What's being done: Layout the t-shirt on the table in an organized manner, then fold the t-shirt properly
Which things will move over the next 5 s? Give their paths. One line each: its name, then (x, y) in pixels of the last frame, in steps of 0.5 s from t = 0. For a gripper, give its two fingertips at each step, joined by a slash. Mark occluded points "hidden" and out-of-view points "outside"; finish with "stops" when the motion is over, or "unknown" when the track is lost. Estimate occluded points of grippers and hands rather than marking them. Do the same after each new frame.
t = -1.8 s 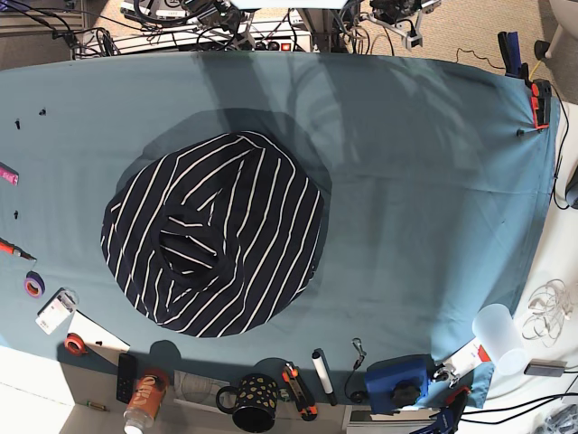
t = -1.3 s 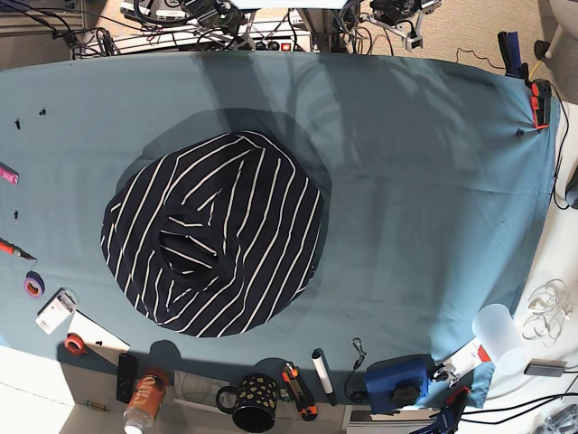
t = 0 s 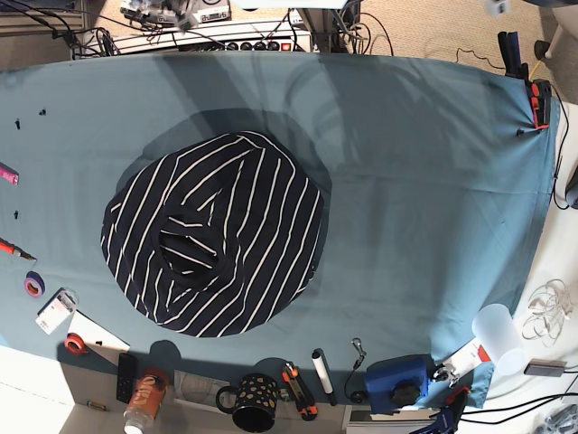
navy striped t-shirt: (214, 235) (214, 235) (214, 235) (214, 235) (214, 235) (214, 235) (214, 234) (216, 235) (215, 250) (184, 279) (182, 274)
robot's left gripper: outside outside (450, 36)/(449, 36) (462, 115)/(461, 114) (498, 150)/(474, 144) (504, 152)/(470, 143) (504, 151)/(470, 143) (504, 151)/(470, 143) (503, 151)/(469, 142) (485, 151)/(451, 137) (371, 199)/(339, 179)
robot's right gripper: outside outside (172, 35)/(172, 36) (147, 124)/(147, 124) (146, 148)/(127, 159) (188, 193)/(170, 206) (189, 192)/(171, 203) (187, 191)/(185, 192) (158, 277)/(156, 277) (93, 332)/(91, 332) (58, 312)/(57, 311)

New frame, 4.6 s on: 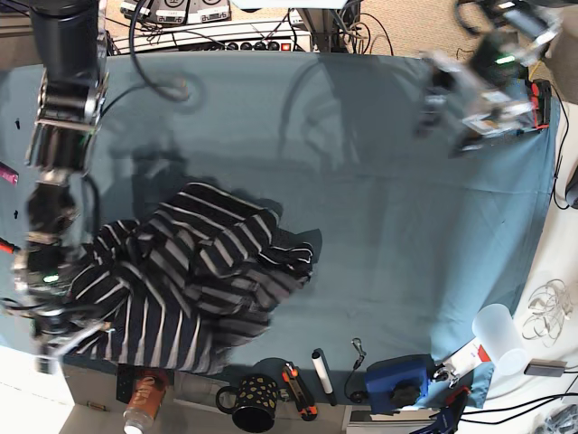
navy striped t-shirt: (176, 285) (183, 271) (185, 270) (185, 270) (185, 270) (185, 270) (177, 269) (169, 267) stops
robot's left gripper: (468, 155)/(434, 139) (358, 206)/(327, 187) (340, 238)/(309, 221) (320, 228)/(294, 210) (268, 237)/(248, 216) (250, 241)/(248, 239) (194, 229)/(194, 228) (160, 196)/(159, 195) (196, 225)/(177, 189) (220, 220)/(202, 190) (248, 235)/(247, 233)
robot's right gripper: (76, 340)/(74, 340) (53, 300)/(52, 299) (54, 282)/(53, 281) (55, 281)/(53, 280) (54, 282)/(53, 281) (56, 280)/(55, 280) (33, 299)/(32, 298) (24, 290)/(14, 286) (4, 287)/outside (33, 248)/(24, 246) (58, 240)/(49, 238)

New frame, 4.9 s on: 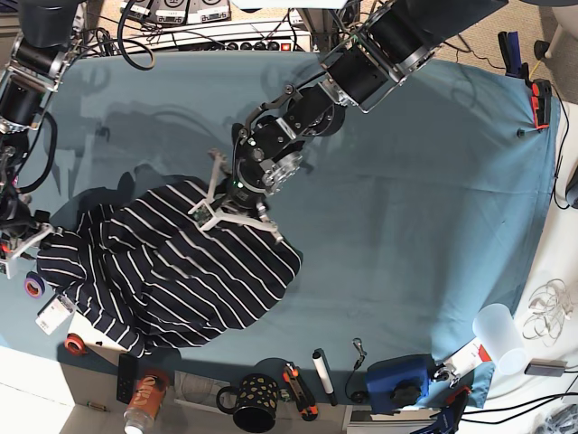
navy striped t-shirt: (168, 266) (172, 281) (208, 283) (237, 285) (241, 285) (241, 285) (239, 285) (243, 284) (225, 278) (217, 273) (218, 272)
robot's left gripper: (229, 228)/(227, 226) (284, 330)/(282, 328) (409, 360)/(406, 360) (396, 342)/(368, 336) (401, 305)/(373, 298) (402, 259)/(374, 252) (402, 260)/(374, 252) (402, 261)/(374, 253) (402, 261)/(374, 253) (400, 260)/(372, 253) (397, 261)/(368, 254)
robot's right gripper: (55, 238)/(46, 235) (62, 240)/(53, 238) (60, 238)/(50, 236) (99, 244)/(91, 244) (168, 271)/(160, 273) (215, 272)/(205, 281) (205, 257)/(195, 264) (160, 288)/(159, 289) (72, 272)/(71, 272) (59, 230)/(58, 230) (32, 263)/(23, 260)

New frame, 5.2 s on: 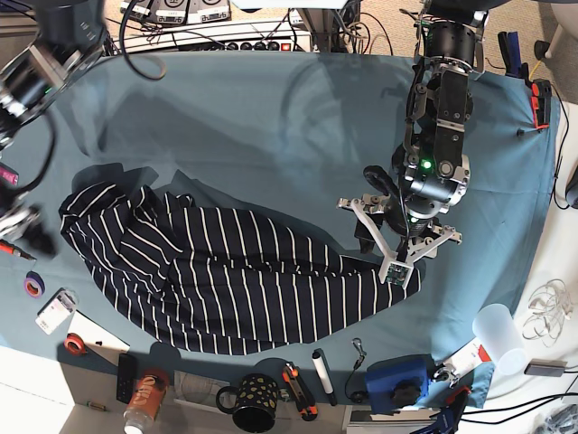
robot's right gripper: (54, 253)/(45, 251) (117, 190)/(108, 188) (132, 192)/(123, 188) (135, 208)/(126, 205) (145, 237)/(136, 233) (127, 241)/(126, 241) (68, 237)/(67, 237) (82, 206)/(67, 201) (125, 208)/(111, 204) (136, 216)/(122, 209) (128, 214)/(115, 206)

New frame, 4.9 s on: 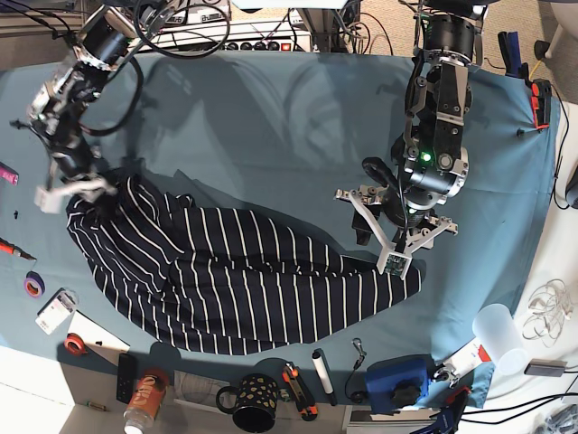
navy striped t-shirt: (219, 271) (221, 273) (222, 273) (217, 270) (215, 269) (215, 269) (215, 269) (215, 269) (208, 267) (202, 285) (200, 291)
robot's left gripper: (392, 254)/(364, 247) (392, 253)/(364, 247) (392, 254)/(364, 247) (372, 258)/(346, 248) (367, 288)/(346, 271) (374, 278)/(360, 258) (370, 291)/(355, 275) (363, 286)/(349, 269) (348, 297)/(347, 296) (394, 370)/(392, 370) (392, 345)/(390, 345)
robot's right gripper: (119, 210)/(106, 202) (156, 224)/(140, 219) (124, 232)/(123, 232) (73, 237)/(72, 237) (59, 243)/(58, 242) (60, 241)/(58, 241) (61, 239)/(60, 239) (61, 240)/(60, 239) (69, 228)/(67, 227) (32, 306)/(31, 306) (39, 331)/(38, 330)

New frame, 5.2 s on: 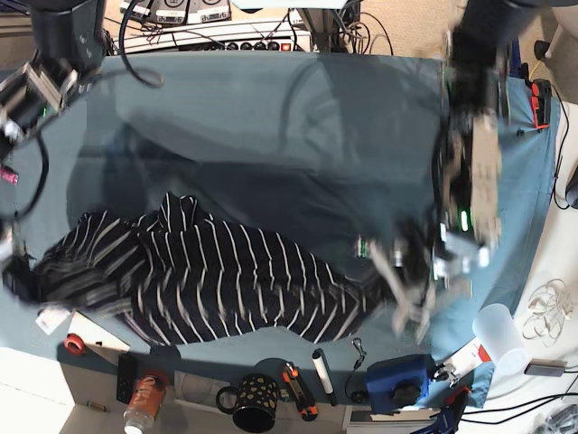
navy striped t-shirt: (199, 277) (226, 239) (244, 197) (244, 228) (244, 289) (244, 371) (244, 367) (248, 366) (226, 338) (234, 303) (257, 271)
robot's left gripper: (389, 309)/(387, 308) (429, 202)/(428, 201) (470, 126)/(468, 126) (452, 235)/(451, 234) (411, 394)/(410, 394) outside outside outside (423, 383)/(422, 382) (426, 293)/(424, 293) (430, 195)/(429, 194)
robot's right gripper: (43, 299)/(42, 298) (62, 207)/(62, 207) (89, 134)/(89, 135) (65, 237)/(63, 237) (79, 383)/(78, 383) outside outside (79, 429)/(78, 429) outside (54, 312)/(53, 311) (64, 194)/(63, 194)

